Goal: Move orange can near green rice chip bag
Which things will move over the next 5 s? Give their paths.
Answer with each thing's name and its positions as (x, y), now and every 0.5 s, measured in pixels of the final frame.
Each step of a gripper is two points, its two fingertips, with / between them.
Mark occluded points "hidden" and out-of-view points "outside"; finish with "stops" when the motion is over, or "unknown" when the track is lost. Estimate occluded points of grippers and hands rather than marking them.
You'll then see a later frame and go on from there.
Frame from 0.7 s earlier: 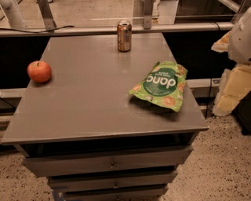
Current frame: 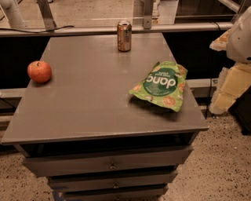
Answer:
robot gripper: (215, 111)/(214, 99) (187, 90)/(189, 81) (166, 72)/(170, 64) (150, 56)/(155, 49) (143, 51)/(148, 43) (135, 45)/(139, 39) (128, 42)/(132, 36) (122, 40)/(127, 33) (116, 37)/(121, 30) (118, 34)/(121, 30) (122, 32)/(124, 28)

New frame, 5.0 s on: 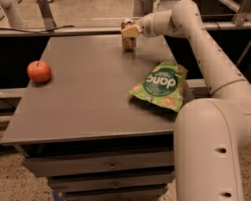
orange soda can: (129, 34) (137, 37) (145, 39) (150, 48) (155, 58) stops
robot gripper: (122, 32)/(124, 28) (130, 35)/(132, 30) (139, 38)/(140, 33) (143, 47)/(145, 41) (148, 57)/(149, 50) (147, 58)/(149, 51) (148, 59)/(150, 51) (151, 60)/(153, 52) (159, 63)/(160, 55) (173, 64)/(175, 58) (199, 57)/(202, 53)

